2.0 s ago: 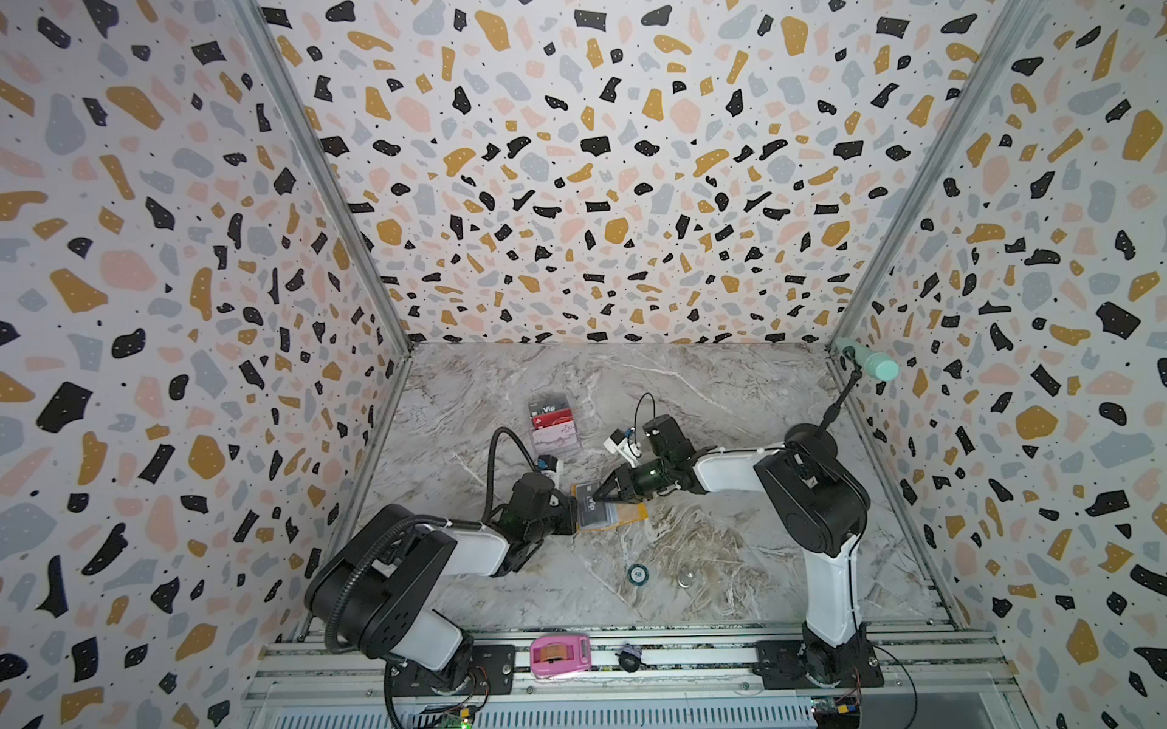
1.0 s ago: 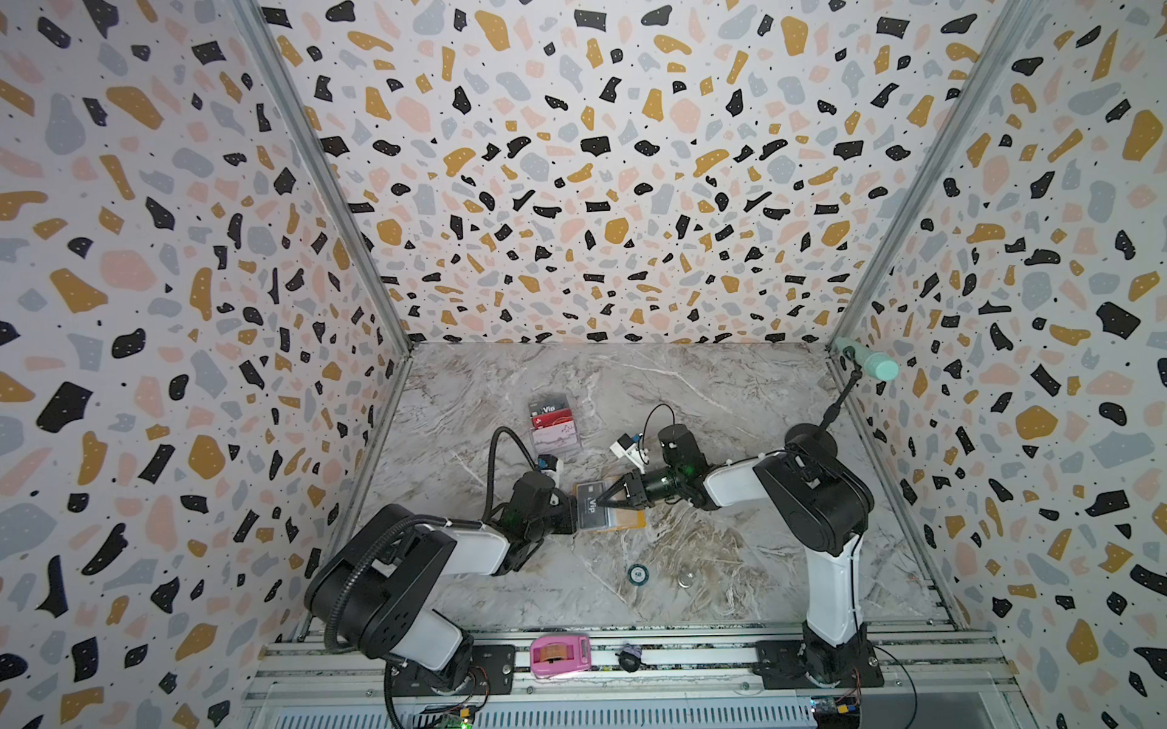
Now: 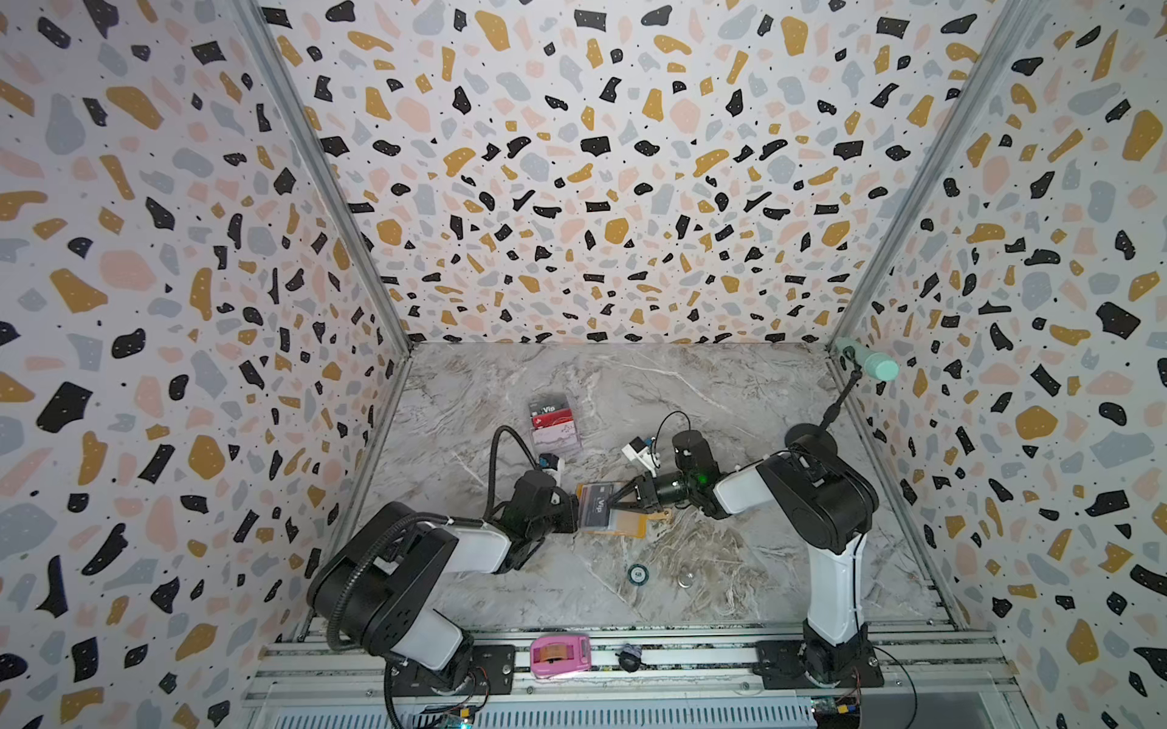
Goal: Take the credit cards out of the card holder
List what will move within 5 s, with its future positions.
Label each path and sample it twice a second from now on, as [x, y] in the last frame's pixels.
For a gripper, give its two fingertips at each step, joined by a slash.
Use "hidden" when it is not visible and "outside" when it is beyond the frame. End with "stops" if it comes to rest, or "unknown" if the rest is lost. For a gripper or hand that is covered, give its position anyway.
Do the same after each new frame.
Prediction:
black VIP card: [596, 505] [598, 503] [607, 501] [627, 492] [644, 477] [645, 463] [636, 474] [629, 483] [629, 484] [629, 489] [627, 496]
robot's left gripper: [579, 502]/[579, 502] [579, 502]/[579, 502] [579, 501]/[579, 501] [582, 501]/[582, 501] [583, 500]/[583, 500] [572, 487]/[595, 489] [604, 455]/[624, 468] [619, 474]/[628, 483] [625, 478]/[627, 480] stops
robot's right gripper: [609, 501]/[610, 503] [611, 502]/[611, 502] [621, 501]/[621, 501] [642, 491]/[642, 491] [655, 476]/[655, 476] [657, 464]/[658, 464] [653, 469]/[653, 469] [642, 484]/[642, 484] stops

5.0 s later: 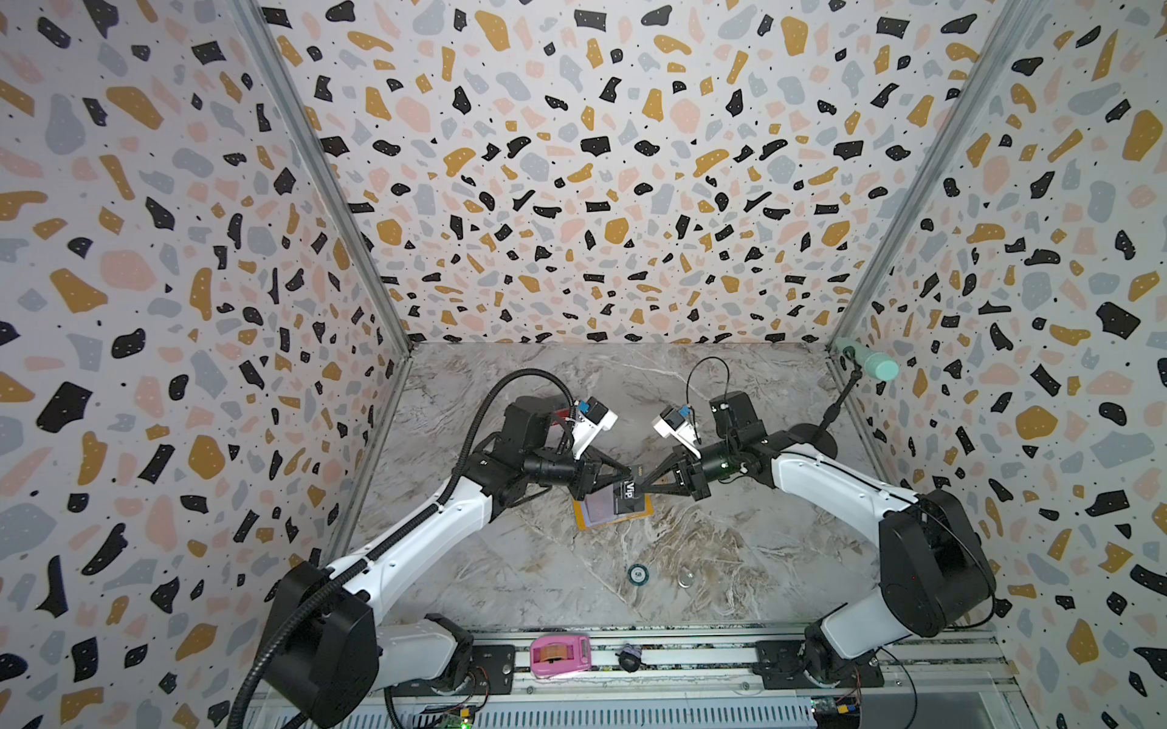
black VIP card: [627, 496] [620, 469] [602, 431] [593, 419] [586, 417] [583, 417] [585, 422] [599, 445] [613, 469] [617, 488] [605, 499]
robot's left gripper: [629, 473]/[629, 473] [616, 445]/[616, 445] [581, 417]/[581, 417] [570, 410]/[570, 410] [566, 415]/[566, 415] [562, 414]/[562, 414] [564, 416]/[564, 417] [548, 406]/[576, 413] [571, 425]/[596, 445] [596, 467]/[607, 486] [604, 482]/[608, 491]
robot's right gripper: [641, 488]/[641, 488] [653, 481]/[651, 463] [632, 451]/[629, 438] [621, 436]/[616, 424] [603, 430]/[600, 425] [599, 430]/[598, 428] [597, 430]/[597, 429] [623, 425]/[623, 425] [636, 460]/[636, 459] [633, 490]/[633, 490] [623, 499]/[622, 499]

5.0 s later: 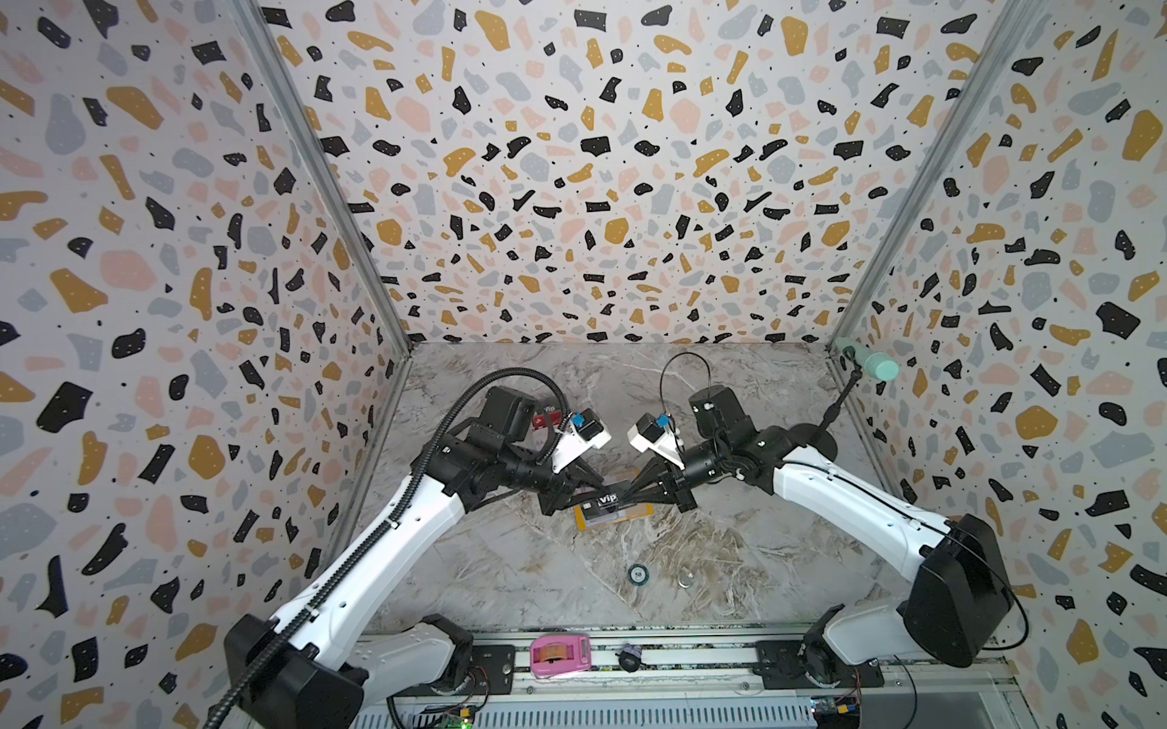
black VIP card: [605, 499] [604, 496] [589, 466] [565, 413] [550, 382] [549, 386] [549, 395] [549, 400] stops
robot's left gripper: [604, 482]/[608, 491] [607, 488]/[607, 488] [589, 453]/[589, 453] [559, 399]/[559, 399] [547, 377]/[547, 377] [551, 384]/[551, 384] [549, 394]/[549, 394] stops
robot's right gripper: [623, 499]/[622, 499] [620, 493]/[620, 493] [640, 490]/[646, 459] [661, 462]/[685, 437] [670, 457]/[696, 434] stops

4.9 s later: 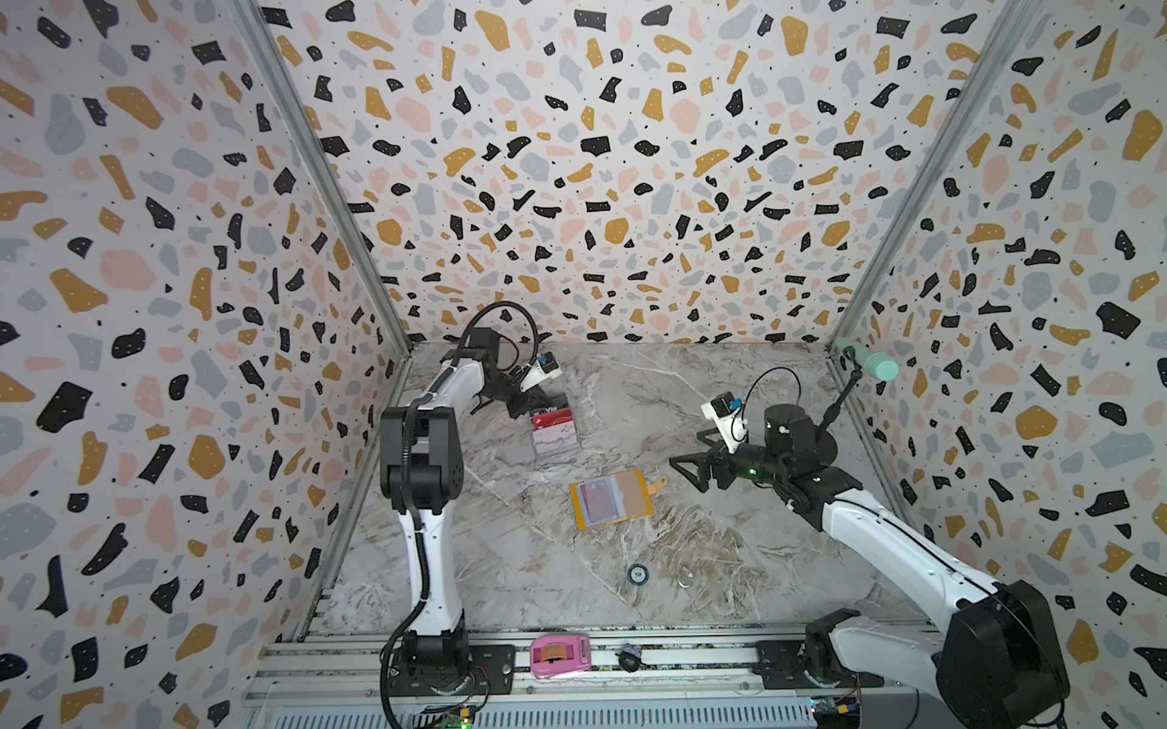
robot's left gripper: [549, 400]/[550, 402] [548, 395]/[551, 401] [534, 365]/[544, 379] [509, 345]/[533, 356] [520, 428]/[542, 427] [557, 470]/[567, 470] [584, 489]/[585, 489] [584, 504]/[584, 504] stops
robot's right gripper: [671, 460]/[697, 438] [672, 460]/[698, 437] [675, 456]/[702, 435] [676, 452]/[705, 433] [654, 461]/[683, 443] [635, 471]/[665, 456] [615, 480]/[642, 466] [600, 492]/[626, 476] [594, 499]/[618, 483] stops

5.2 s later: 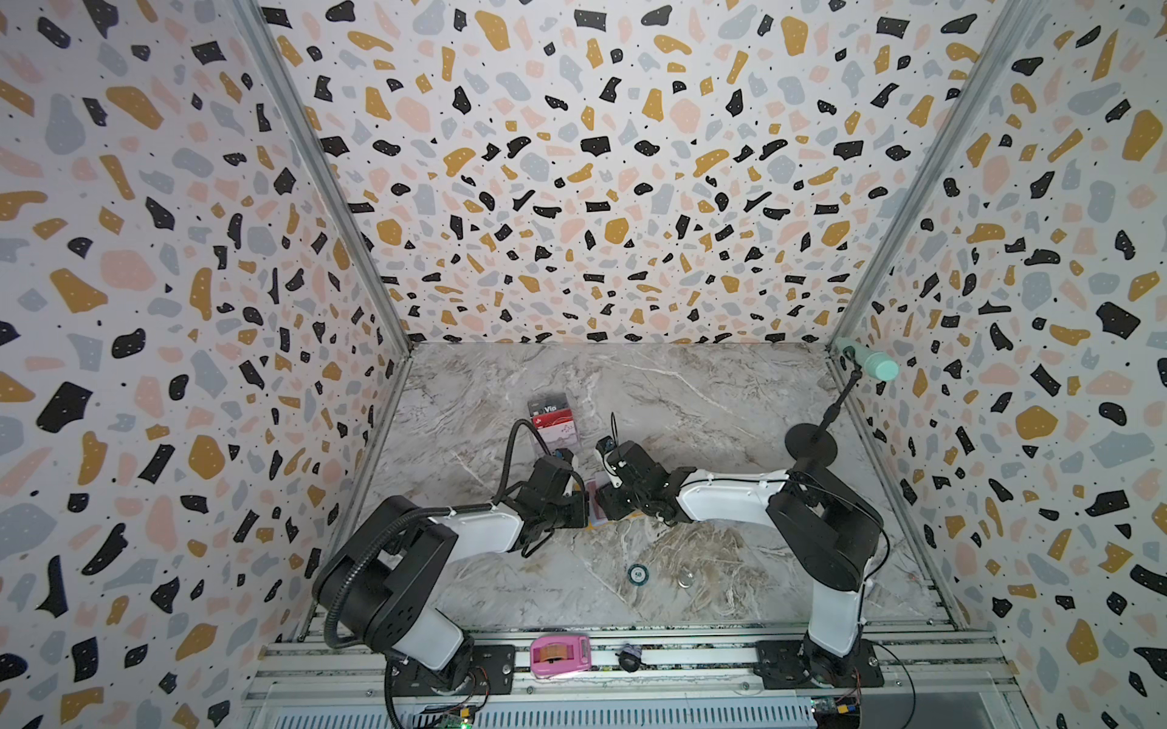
robot's right gripper: [598, 495]/[620, 483] [624, 480]/[644, 472] [619, 482]/[644, 471] [598, 503]/[625, 487] [594, 510]/[621, 493] [601, 499]/[619, 488] [621, 489]/[636, 482] [638, 479]/[653, 473] [638, 472]/[649, 468] [610, 493]/[619, 492] [609, 495]/[616, 495]

